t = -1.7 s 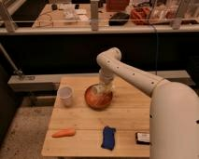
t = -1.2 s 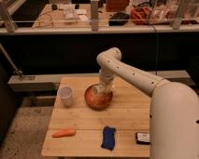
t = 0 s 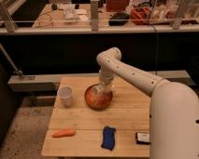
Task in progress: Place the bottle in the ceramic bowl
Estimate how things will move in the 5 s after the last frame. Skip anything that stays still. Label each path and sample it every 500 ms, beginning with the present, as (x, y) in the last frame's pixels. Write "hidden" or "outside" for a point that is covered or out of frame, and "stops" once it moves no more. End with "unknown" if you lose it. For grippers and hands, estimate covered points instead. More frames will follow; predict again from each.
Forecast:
clear plastic bottle with white label: (103, 89) (103, 89) (103, 89) (103, 89) (103, 89) (103, 89) (103, 89) (103, 89) (103, 89) (102, 91) (97, 94)

